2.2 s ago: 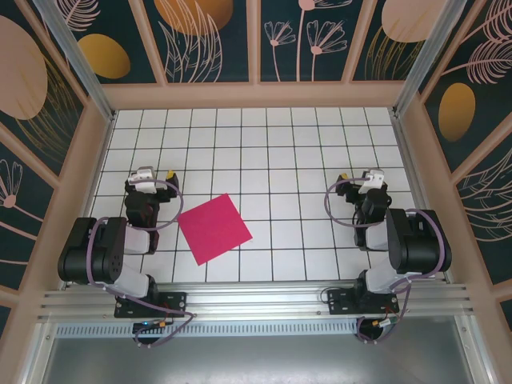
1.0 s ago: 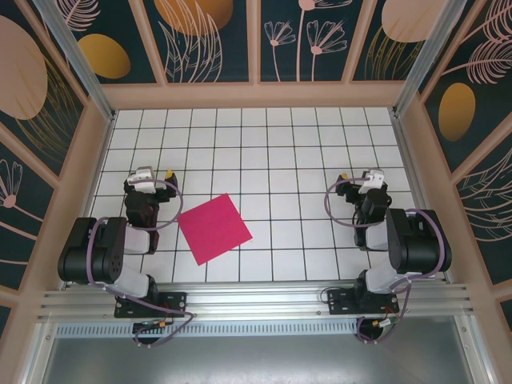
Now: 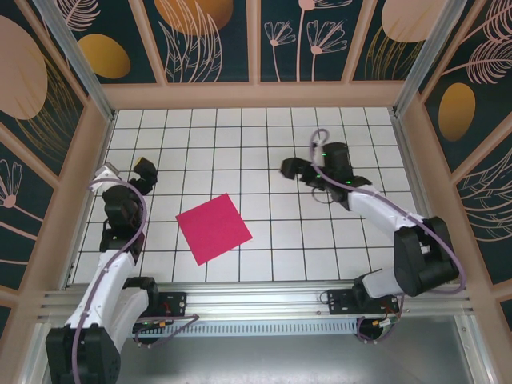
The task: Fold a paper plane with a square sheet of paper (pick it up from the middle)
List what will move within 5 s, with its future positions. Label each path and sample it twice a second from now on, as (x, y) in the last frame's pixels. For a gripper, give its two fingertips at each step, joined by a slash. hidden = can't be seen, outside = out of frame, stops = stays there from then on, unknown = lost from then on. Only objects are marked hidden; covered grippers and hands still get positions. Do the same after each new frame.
red square paper sheet: (214, 228) (214, 228) (219, 227) (239, 222) (260, 216) (276, 211) (272, 208) stops
robot's left gripper: (119, 177)/(141, 160) (131, 203)/(150, 184) (141, 217)/(157, 197) (148, 208)/(164, 191) (164, 205)/(180, 192) (169, 205)/(185, 194) (179, 208)/(194, 196) (194, 199)/(212, 190) (208, 195)/(227, 188) stops
robot's right gripper: (284, 166)/(303, 172) (221, 193)/(240, 193) (204, 213)/(221, 211) (223, 201)/(240, 202) (270, 195)/(289, 200) (246, 213)/(264, 214) (240, 208)/(258, 209) (260, 187)/(282, 192) (261, 198)/(282, 203) (259, 203)/(281, 201) (252, 195)/(277, 196)

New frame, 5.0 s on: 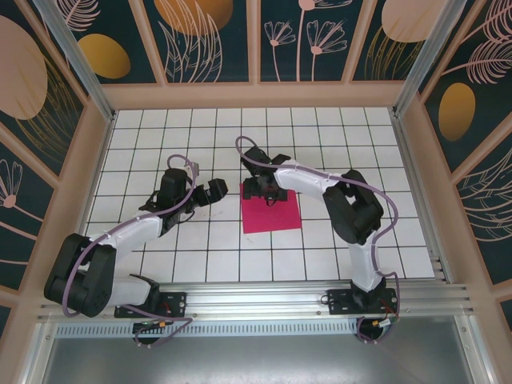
robot's right gripper: (252, 195)/(277, 196) (255, 201)/(281, 201) (255, 202)/(281, 202) (256, 203)/(282, 199) (254, 203)/(280, 198) (256, 207)/(281, 202) (260, 205)/(281, 202) (255, 205)/(281, 202) (255, 206)/(280, 202) (259, 204)/(277, 202) (250, 192)/(261, 193)

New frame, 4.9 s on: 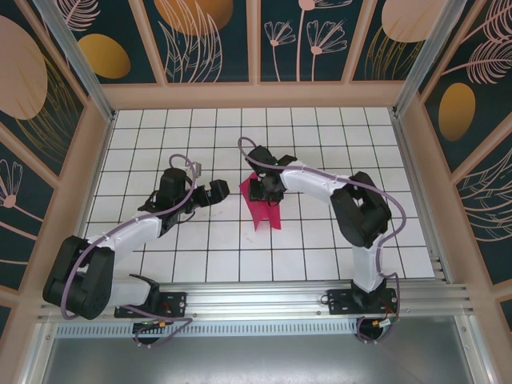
red square paper sheet: (263, 201) (265, 205) (271, 208) (278, 210) stops
robot's left gripper: (208, 193)/(227, 187) (207, 190)/(226, 185) (212, 191)/(230, 185) (222, 193)/(238, 188) (233, 197)/(248, 193) (233, 195)/(248, 191) (233, 195)/(248, 191) (233, 195)/(248, 191) (235, 196)/(246, 193) (236, 195)/(247, 192) (255, 196)/(256, 196)
robot's right gripper: (254, 198)/(265, 198) (259, 193)/(269, 198) (271, 201)/(284, 208) (281, 202)/(297, 210) (283, 206)/(300, 212) (279, 205)/(300, 213) stops

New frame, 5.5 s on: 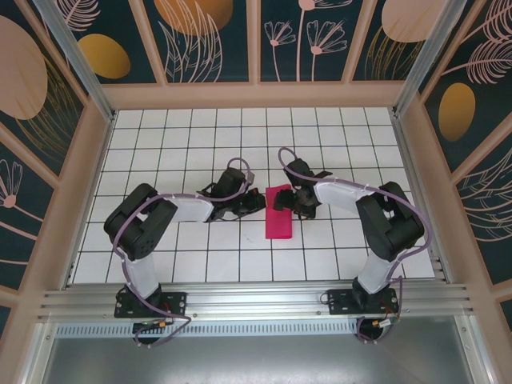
robot's right gripper: (280, 209)/(302, 214) (280, 210)/(302, 215) (281, 210)/(302, 215) (279, 207)/(301, 213) (285, 197)/(285, 198) (283, 211)/(283, 212) (287, 216)/(288, 216) (289, 218)/(290, 218) (289, 227)/(290, 228) (289, 223)/(289, 224) (291, 234)/(291, 234)

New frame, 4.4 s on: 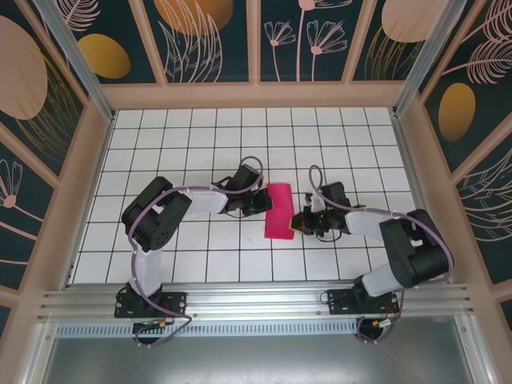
robot's right gripper: (290, 226)/(290, 226) (291, 234)/(291, 234) (290, 235)/(291, 236) (290, 217)/(290, 217) (293, 212)/(294, 213) (291, 200)/(291, 200) (292, 205)/(292, 205) (290, 197)/(290, 197) (290, 190)/(290, 191) (290, 191)/(290, 191) (289, 184)/(290, 185)

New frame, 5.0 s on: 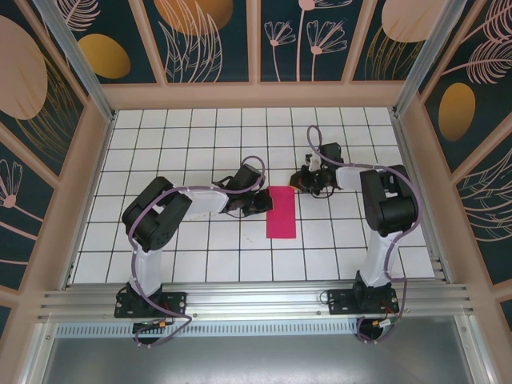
robot's left gripper: (270, 207)/(271, 207) (270, 207)/(270, 207) (270, 207)/(270, 207) (270, 207)/(270, 207) (270, 207)/(270, 207) (270, 207)/(270, 207) (270, 207)/(270, 207) (268, 208)/(268, 208) (234, 200)/(241, 199) (222, 210)/(231, 206) (235, 216)/(245, 211)
robot's right gripper: (289, 184)/(290, 184) (291, 184)/(291, 184) (292, 186)/(293, 187) (291, 181)/(292, 182) (290, 198)/(291, 198) (289, 218)/(291, 219) (289, 225)/(291, 226) (291, 230)/(294, 231) (294, 220)/(300, 223) (298, 215)/(307, 219) (290, 212)/(297, 215)

